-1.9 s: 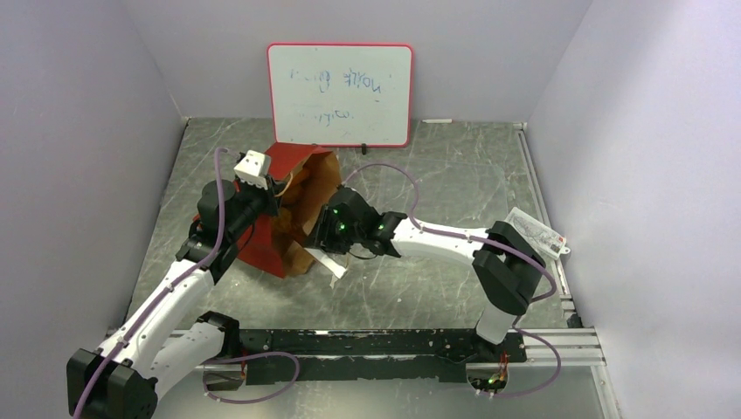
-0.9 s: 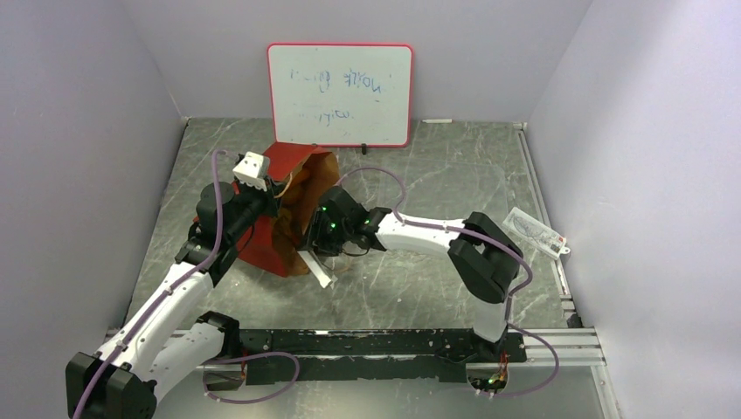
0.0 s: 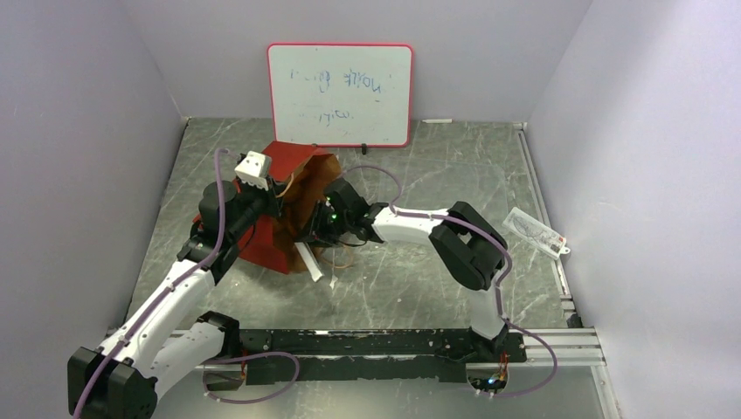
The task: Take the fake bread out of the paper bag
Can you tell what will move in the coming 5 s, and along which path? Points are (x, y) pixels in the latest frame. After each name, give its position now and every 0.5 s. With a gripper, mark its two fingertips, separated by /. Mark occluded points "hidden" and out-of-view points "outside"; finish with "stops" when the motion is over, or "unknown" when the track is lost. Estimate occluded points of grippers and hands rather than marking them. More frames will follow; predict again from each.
fake bread slice: hidden (288, 213) (312, 200) (349, 186) (395, 177) (410, 174) (405, 176) (403, 181) (403, 184) stops
long orange fake baguette: (281, 190) (283, 188) (276, 188) (268, 188) stops
metal tongs with white handle: (299, 242) (314, 246) (342, 243) (372, 236) (398, 222) (405, 213) (400, 212) (399, 215) (404, 223) (409, 228) (410, 230)
robot's left gripper: (286, 183)/(288, 184) (277, 175)/(280, 175) (275, 174)/(277, 174) (267, 173)/(270, 173) stops
robot's right gripper: (298, 241)/(303, 243) (313, 244)/(318, 247) (335, 238)/(341, 240) (373, 229)/(378, 231) (405, 217)/(410, 222) (408, 205)/(411, 210) (400, 206)/(403, 211) (397, 209)/(403, 220) (404, 216)/(410, 227) (408, 223)/(414, 235) (408, 224)/(414, 235)

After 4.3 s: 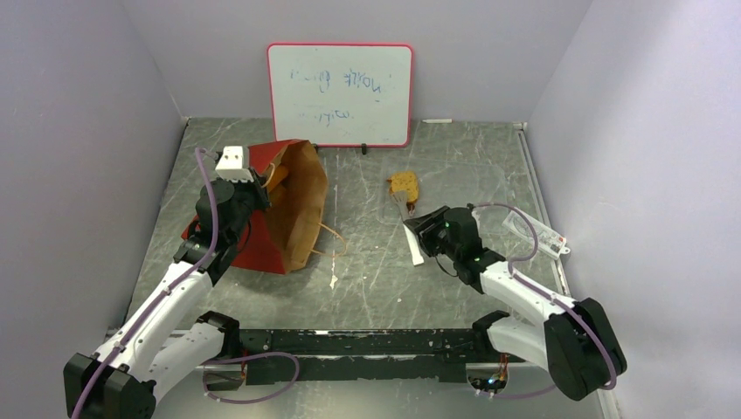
long orange fake baguette: (265, 189) (266, 189) (266, 189) (271, 191) (273, 191) (273, 191) (273, 191) (273, 191) hidden hidden (261, 213)
metal tongs with white handle: (409, 228) (410, 229) (408, 229) (361, 234) (331, 243) (303, 237) (296, 233) (296, 232) (296, 227) (296, 224) (312, 230)
robot's left gripper: (264, 175)/(266, 175) (264, 176)/(267, 176) (269, 178)/(272, 178) (273, 181)/(275, 181) stops
robot's right gripper: (407, 222)/(413, 234) (408, 224)/(414, 236) (401, 221)/(408, 231) (354, 227)/(363, 232) (320, 234)/(330, 238) (295, 229)/(306, 235) (296, 228)/(307, 235) (294, 226)/(305, 233) (295, 220)/(304, 227) (299, 220)/(306, 226) (317, 226)/(324, 231)

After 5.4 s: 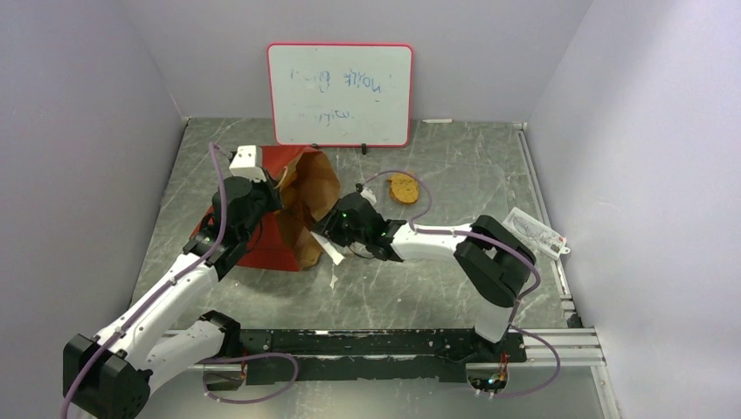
fake bread slice: hidden hidden hidden hidden hidden (298, 206) (306, 203) (322, 194) (350, 172) (398, 176) (413, 183)
metal tongs with white handle: (313, 233) (314, 235) (304, 230) (298, 227) (298, 226) (310, 231) (327, 234) (342, 231) (365, 219) (400, 220) (408, 222)
robot's right gripper: (314, 228)/(321, 232) (314, 229)/(323, 235) (302, 222)/(312, 229) (297, 223)/(307, 230) (298, 220)/(301, 222) (308, 225)/(310, 227) (325, 229)/(327, 231) (341, 226)/(343, 227) (361, 212)/(364, 214) (404, 220)/(406, 223) (412, 215)/(413, 218)

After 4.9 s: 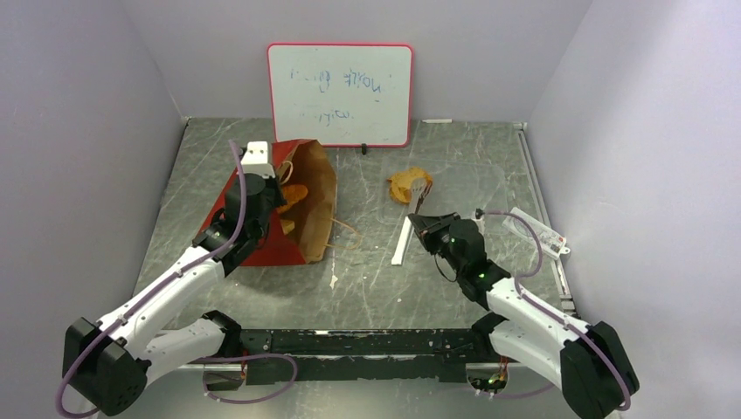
metal tongs with white handle: (409, 222) (406, 216) (404, 214) (407, 223) (409, 221) (412, 228) (414, 230) (416, 231) (418, 235) stops
robot's right gripper: (412, 218)/(413, 220) (411, 212)/(411, 215) (406, 211)/(406, 213) (409, 218)/(409, 225) (411, 215)/(410, 225) (414, 222)/(414, 232) (416, 224)/(417, 235) (418, 225)/(418, 235) (419, 228)/(420, 239) (420, 231)/(422, 241) (424, 231)/(426, 241)

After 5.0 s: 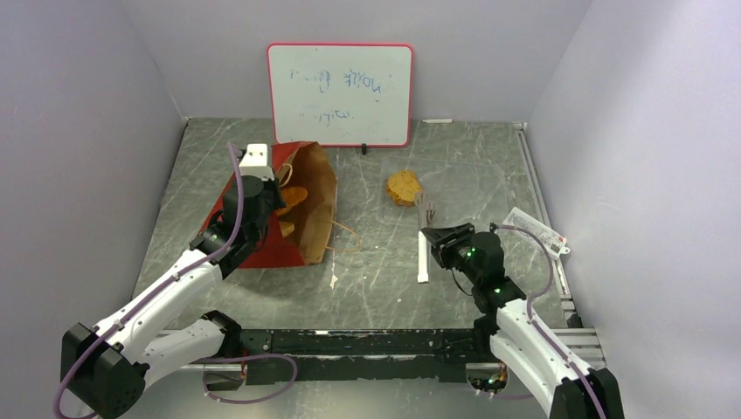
long orange fake baguette: (280, 204) (281, 206) (281, 207) (282, 207) (282, 207) (282, 206) (282, 205) (282, 205) (291, 203) (311, 191) (349, 164)
metal tongs with white handle: (423, 238) (402, 233) (370, 242) (342, 249) (328, 244) (321, 239) (320, 232) (324, 230) (335, 231) (357, 224) (392, 208)
robot's right gripper: (424, 230)/(427, 240) (411, 219)/(415, 227) (360, 236)/(367, 242) (335, 241)/(342, 247) (323, 237)/(331, 244) (316, 232)/(324, 239) (318, 225)/(323, 231) (320, 225)/(325, 231) (332, 224)/(337, 230) (354, 219)/(358, 224) (393, 199)/(397, 205)

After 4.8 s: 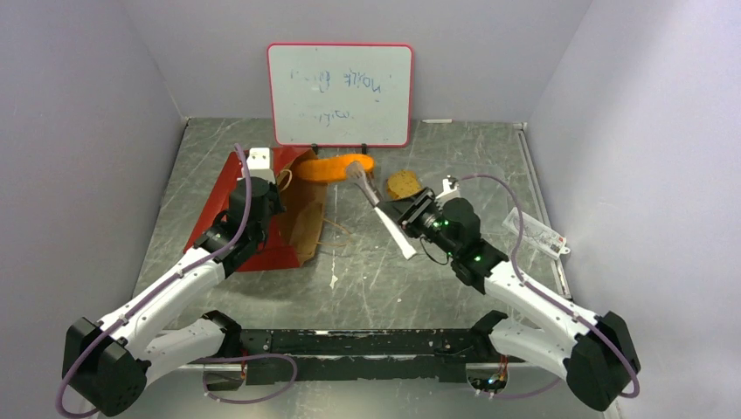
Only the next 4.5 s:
long orange fake baguette: (333, 168) (382, 155) (425, 149) (440, 167) (442, 171) (441, 176) (441, 181) stops
metal tongs with white handle: (381, 211) (416, 202) (447, 199) (455, 210) (455, 215) (452, 220) (450, 226) (448, 229) stops
robot's right gripper: (380, 204)/(384, 209) (413, 196)/(417, 202) (451, 191)/(453, 198) (457, 205)/(458, 213) (457, 210)/(457, 218) (455, 216)/(455, 224) (452, 222)/(452, 233) (450, 223)/(450, 236) stops

